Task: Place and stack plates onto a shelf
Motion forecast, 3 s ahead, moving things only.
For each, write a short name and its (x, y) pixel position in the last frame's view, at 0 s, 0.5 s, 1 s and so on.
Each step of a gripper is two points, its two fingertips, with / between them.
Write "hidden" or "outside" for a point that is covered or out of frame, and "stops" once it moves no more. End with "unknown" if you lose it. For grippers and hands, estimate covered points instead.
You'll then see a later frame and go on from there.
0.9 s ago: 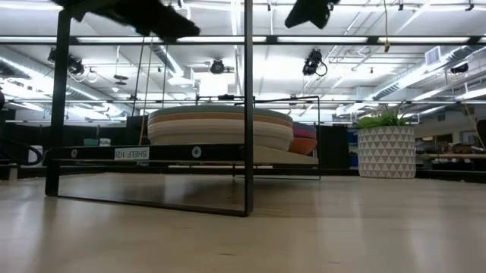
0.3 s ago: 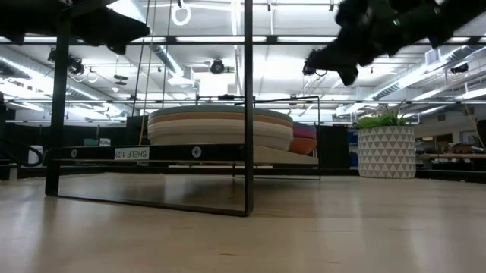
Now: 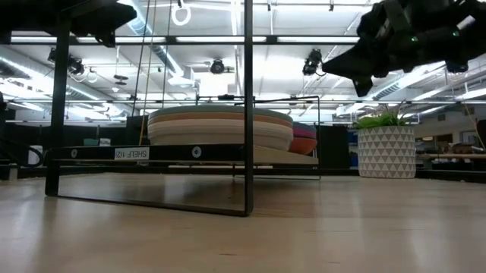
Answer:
robot's left gripper: (134, 13)/(131, 10) (126, 7)/(122, 3) (113, 3)/outside (111, 1)/outside stops
robot's right gripper: (321, 67)/(321, 67) (332, 68)/(332, 68) stops

